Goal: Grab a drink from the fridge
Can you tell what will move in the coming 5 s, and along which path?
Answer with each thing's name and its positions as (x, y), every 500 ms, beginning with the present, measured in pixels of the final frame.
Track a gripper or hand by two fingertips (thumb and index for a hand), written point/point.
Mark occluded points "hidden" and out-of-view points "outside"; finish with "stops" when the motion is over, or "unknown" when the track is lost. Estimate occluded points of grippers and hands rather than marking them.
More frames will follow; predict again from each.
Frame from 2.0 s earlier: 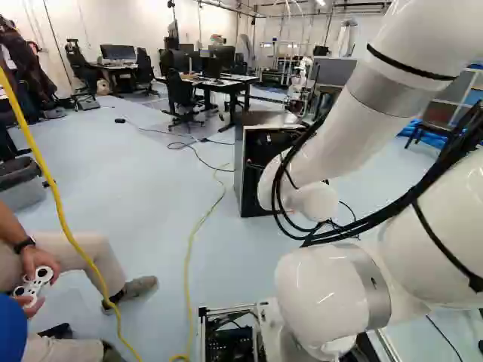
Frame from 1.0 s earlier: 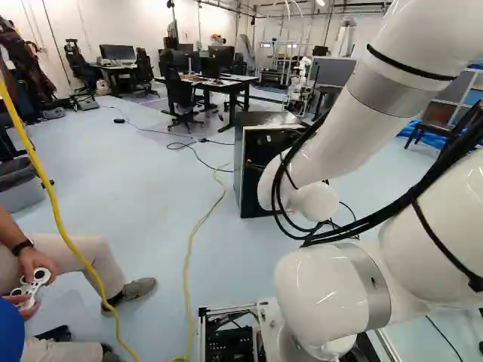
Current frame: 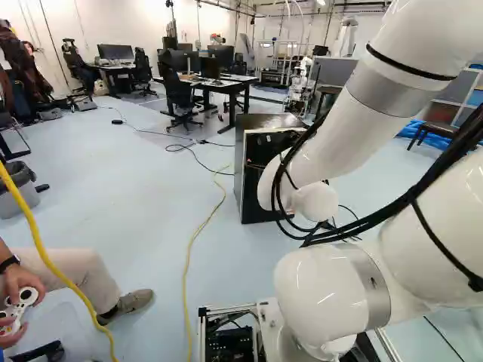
black mini fridge door: (274, 176) (275, 178) (277, 181) (278, 183) (279, 186) (280, 188) (282, 190) (283, 192) (284, 194) (286, 194) (291, 193)
human hand on the right: (14, 303)/(35, 306) (6, 315)/(28, 317) (1, 327)/(19, 330) (0, 337)/(11, 343) (0, 347)/(3, 356) outside outside outside outside outside outside
human hand on the left: (14, 320)/(27, 324) (6, 328)/(19, 337) (1, 342)/(11, 351) outside outside outside outside outside outside outside outside

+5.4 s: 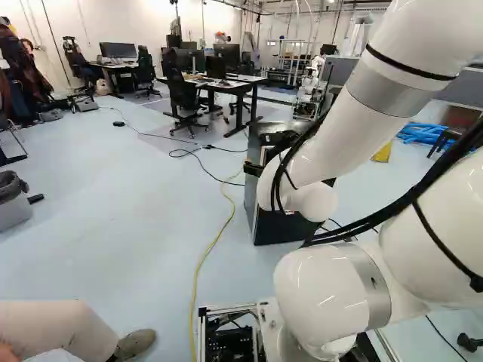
robot's right gripper: (249, 162)/(281, 161) (247, 162)/(280, 161) (244, 160)/(277, 160) (242, 162)/(274, 164) (241, 162)/(271, 165) (240, 161)/(270, 166) (241, 161)/(270, 167) (242, 161)/(270, 168) (244, 159)/(271, 167) (247, 154)/(272, 164) (251, 153)/(275, 166)

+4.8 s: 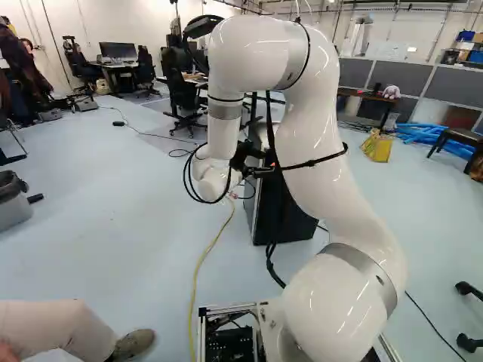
human hand on the right: (3, 360)/(18, 360) (3, 360)/(19, 360) (2, 358)/(19, 360) (0, 349)/(19, 357) (0, 342)/(20, 349) stops
robot's right gripper: (249, 153)/(274, 165) (251, 152)/(274, 166) (251, 151)/(273, 165) (251, 155)/(272, 170) (253, 155)/(273, 170) (254, 155)/(275, 169) (253, 156)/(275, 168) (255, 156)/(277, 168) (258, 156)/(279, 168) (261, 156)/(282, 168) (262, 156)/(283, 168)

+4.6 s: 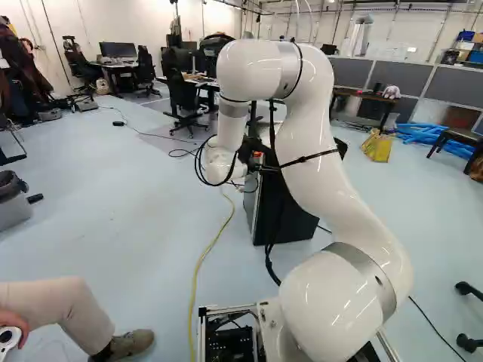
black mini fridge door: (294, 193) (294, 193) (294, 193) (294, 193) (295, 194) (295, 195) (296, 196) (296, 196) (297, 198) (300, 202) (303, 206)
robot's right gripper: (262, 156)/(283, 168) (262, 156)/(283, 168) (262, 156)/(284, 168) (264, 156)/(286, 168) (266, 156)/(287, 168) (266, 157)/(288, 169) (266, 158)/(289, 170) (267, 159)/(290, 171) (271, 162)/(294, 175) (277, 170)/(301, 183) (277, 172)/(303, 185)

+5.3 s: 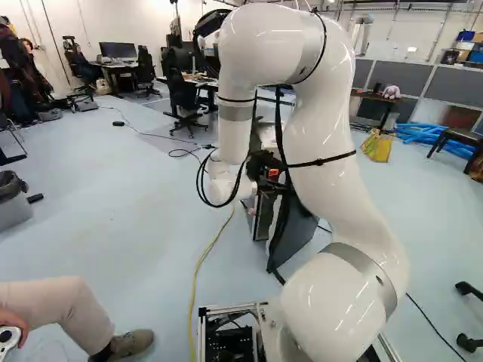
black mini fridge door: (305, 208) (306, 210) (306, 210) (309, 212) (314, 215) (323, 219) (335, 222) (346, 222) (356, 221) (365, 220) (372, 218)
robot's right gripper: (279, 173)/(304, 187) (284, 175)/(308, 190) (291, 174)/(315, 190) (298, 175)/(322, 192) (310, 179)/(332, 198) (326, 185)/(346, 207) (345, 192)/(359, 217) (363, 194)/(372, 220) (381, 196)/(385, 221) (400, 197)/(397, 223) (417, 199)/(410, 224)

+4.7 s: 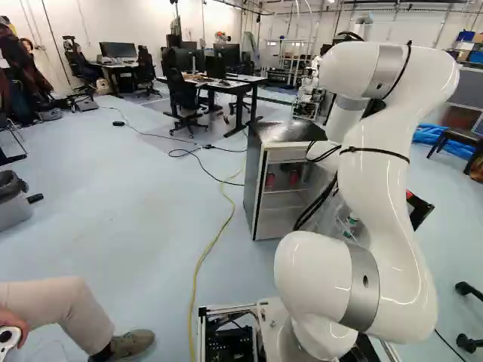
human hand on the right: (0, 341)/(20, 348) (0, 341)/(18, 348) (0, 341)/(18, 348) (0, 341)/(18, 348) (0, 341)/(18, 348) (0, 341)/(21, 346) (0, 341)/(17, 346) (0, 341)/(17, 346) (0, 341)/(17, 346) (0, 343)/(18, 347) (2, 351)/(26, 353)
robot's right gripper: (407, 198)/(403, 223) (420, 201)/(413, 227) (420, 196)/(429, 224) (412, 188)/(435, 216) (397, 182)/(431, 206) (373, 175)/(412, 194) (344, 170)/(383, 183) (320, 171)/(356, 178) (299, 175)/(332, 178) (287, 183)/(318, 184) (290, 185)/(320, 186)

